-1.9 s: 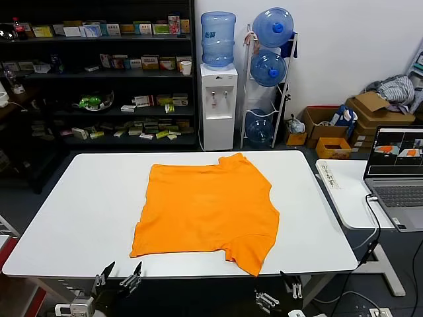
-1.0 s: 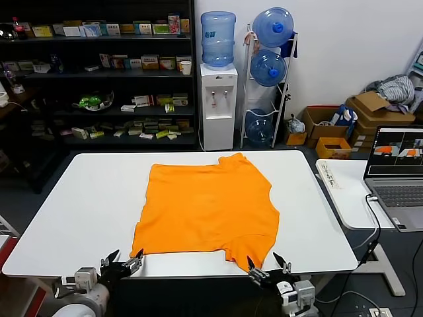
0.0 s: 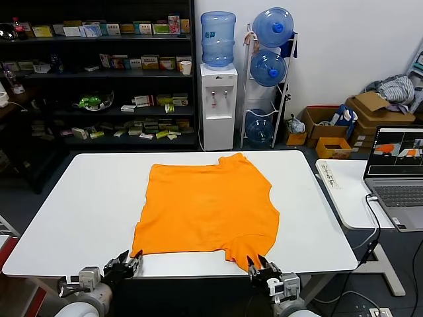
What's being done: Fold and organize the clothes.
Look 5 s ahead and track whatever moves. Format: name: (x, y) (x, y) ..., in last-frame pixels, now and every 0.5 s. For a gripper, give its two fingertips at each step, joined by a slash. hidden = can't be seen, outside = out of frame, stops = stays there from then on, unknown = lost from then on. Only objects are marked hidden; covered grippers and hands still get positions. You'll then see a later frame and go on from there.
orange T-shirt: (210, 209) (211, 213) (213, 215) (213, 210) (212, 202) stops
robot's left gripper: (128, 249)/(142, 248) (135, 249)/(137, 249) (135, 254)/(136, 254) (137, 232)/(139, 232) (139, 209)/(141, 209) (141, 204)/(143, 204) (136, 206)/(146, 205) (126, 221)/(149, 219) (126, 224)/(149, 221) (129, 225)/(150, 222) (138, 225)/(147, 223)
robot's right gripper: (260, 256)/(250, 257) (261, 255)/(259, 255) (272, 264)/(270, 264) (267, 232)/(265, 232) (261, 205)/(259, 205) (256, 196)/(255, 196) (262, 195)/(250, 196) (290, 212)/(266, 213) (291, 222)/(268, 222) (288, 224)/(265, 224) (282, 224)/(271, 224)

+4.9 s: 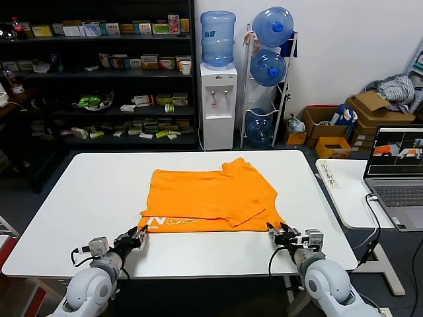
orange T-shirt: (212, 199) (212, 200) (212, 205) (213, 219) (213, 225) stops
robot's left gripper: (136, 225)/(148, 223) (143, 223)/(145, 223) (137, 224)/(138, 224) (136, 252)/(137, 252) (125, 256)/(138, 254) (116, 212)/(141, 210) (133, 188)/(154, 185) (139, 184)/(159, 182) (143, 185)/(162, 184) (148, 187)/(158, 187) (154, 186)/(155, 186)
robot's right gripper: (282, 224)/(269, 224) (281, 224)/(279, 224) (288, 233)/(286, 233) (295, 256)/(293, 256) (305, 247)/(292, 248) (298, 198)/(273, 198) (268, 173)/(247, 172) (259, 178)/(239, 178) (256, 182)/(237, 182) (250, 183)/(242, 183) (247, 182)/(245, 182)

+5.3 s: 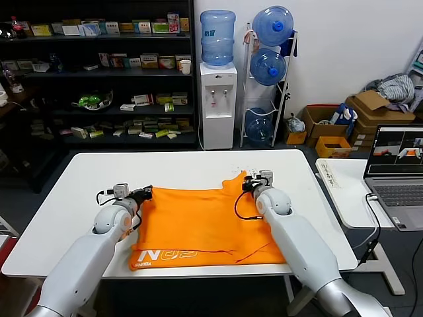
orange T-shirt: (213, 224) (213, 229) (212, 234) (213, 238) (213, 241) (213, 241) (213, 241) (214, 241) (215, 241) (202, 241) (147, 239)
robot's left gripper: (151, 183)/(153, 183) (143, 186)/(144, 186) (142, 200)/(143, 200) (142, 212)/(144, 212) (143, 220)/(147, 220) (131, 226)/(150, 227) (126, 235)/(151, 234) (130, 238)/(152, 237) (141, 239)/(148, 239) (141, 233)/(143, 233) (84, 223)/(87, 223)
robot's right gripper: (248, 180)/(246, 180) (256, 184)/(255, 184) (268, 201)/(266, 201) (272, 213)/(270, 213) (275, 219)/(270, 219) (289, 219)/(269, 220) (303, 221)/(278, 221) (307, 221)/(281, 220) (308, 222)/(282, 221) (307, 220)/(281, 220) (296, 215)/(271, 215)

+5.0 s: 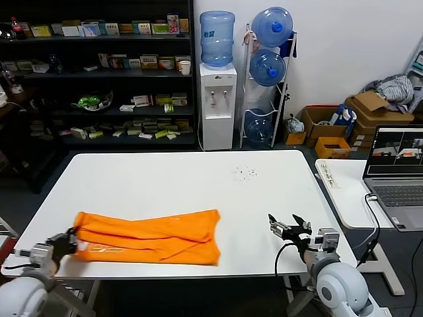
orange T-shirt: (147, 239) (123, 237) (137, 238) (145, 238) (147, 238) (147, 238) (147, 238) (147, 238) (147, 238) (146, 238) (135, 232)
robot's left gripper: (84, 223)/(87, 223) (49, 211)/(51, 212) (117, 223)/(119, 222) (157, 218)/(158, 218) (164, 219)/(172, 217) (128, 223)/(150, 219) (97, 229)/(120, 227) (95, 227)/(117, 226) (101, 232)/(122, 231) (112, 234)/(121, 234) (117, 231)/(119, 231)
robot's right gripper: (296, 215)/(271, 215) (293, 216)/(269, 215) (296, 223)/(271, 221) stops

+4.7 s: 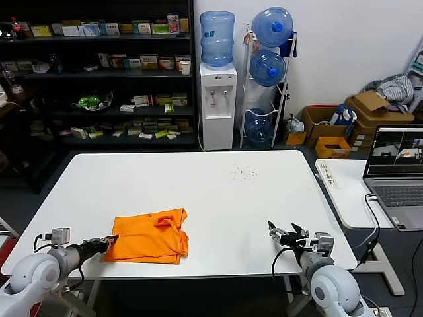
orange T-shirt: (146, 238) (128, 229) (111, 220) (77, 214) (77, 219) (128, 221) (176, 221) (197, 224) (200, 225) stops
robot's left gripper: (116, 234)/(120, 234) (116, 223)/(118, 224) (96, 200)/(98, 201) (55, 191)/(57, 191) (51, 196)/(53, 196) (146, 216)/(148, 215) (203, 208)/(204, 207) (220, 205)/(223, 204) (184, 196)/(200, 192) (109, 222)/(134, 222) (89, 231)/(117, 233)
robot's right gripper: (294, 224)/(271, 222) (292, 224)/(269, 222) (291, 222)/(267, 220) (290, 222)/(266, 220) (291, 223)/(268, 221) (296, 229)/(272, 226) (293, 230)/(269, 226) (295, 224)/(271, 221) (304, 198)/(279, 199) (323, 201)/(296, 205) (333, 207)/(304, 210)

